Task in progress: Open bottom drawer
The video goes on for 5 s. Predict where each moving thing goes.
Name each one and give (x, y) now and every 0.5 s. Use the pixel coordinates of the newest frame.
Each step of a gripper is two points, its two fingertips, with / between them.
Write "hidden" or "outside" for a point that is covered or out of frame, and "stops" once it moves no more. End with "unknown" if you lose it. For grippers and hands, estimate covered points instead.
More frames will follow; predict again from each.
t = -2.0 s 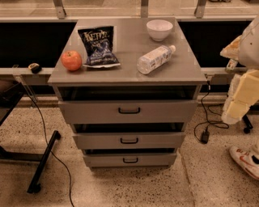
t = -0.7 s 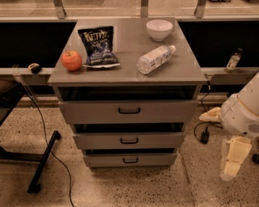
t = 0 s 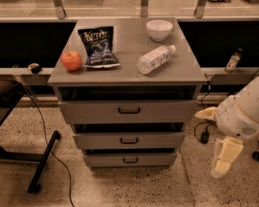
robot gripper with yellow fingers: (195, 115)/(215, 175) (190, 123)/(202, 182) (176, 131)/(186, 190) (162, 137)/(172, 194) (157, 137)/(165, 190) (155, 139)/(161, 190) (155, 149)/(157, 195) (159, 150)/(155, 193) (163, 149)/(158, 189) (169, 150)/(165, 189) (178, 153)/(176, 192)

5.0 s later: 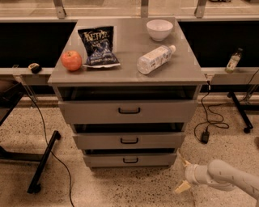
robot gripper with yellow fingers: (178, 153)/(176, 192) (177, 153)/(173, 192) (171, 155)/(169, 192) (165, 157)/(165, 191) (160, 156)/(162, 190) (153, 154)/(159, 187) (149, 152)/(157, 183) (152, 149)/(157, 180) (153, 150)/(155, 175) (153, 152)/(153, 172) (153, 155)/(153, 174)

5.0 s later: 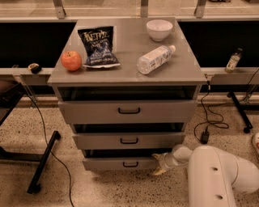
grey drawer with black handle: (130, 160) (130, 163) (130, 166) (130, 169) (130, 172) stops
robot gripper with yellow fingers: (153, 155)/(153, 174) (153, 161)/(156, 180) (155, 166)/(159, 186) (157, 172)/(163, 193) (160, 178)/(166, 200) (158, 173)/(167, 202) (155, 167)/(168, 205) (154, 167)/(164, 200) (151, 165)/(153, 188) (150, 171)/(151, 178) (147, 173)/(147, 175)

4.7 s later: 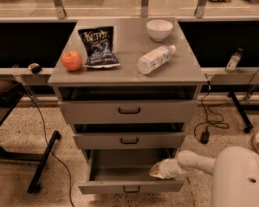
grey drawer with black handle: (131, 173) (131, 173) (131, 173) (131, 173) (131, 173) (131, 173) (131, 175) (131, 179) (131, 181) stops
robot gripper with yellow fingers: (150, 173)/(150, 174) (146, 174)/(146, 175) (142, 174)/(142, 176) (138, 175)/(138, 177) (133, 174)/(133, 176) (133, 177)/(133, 179) (132, 182)/(133, 184) (132, 188)/(133, 190) (133, 192)/(134, 194) (135, 193)/(136, 195) (141, 189)/(141, 191)

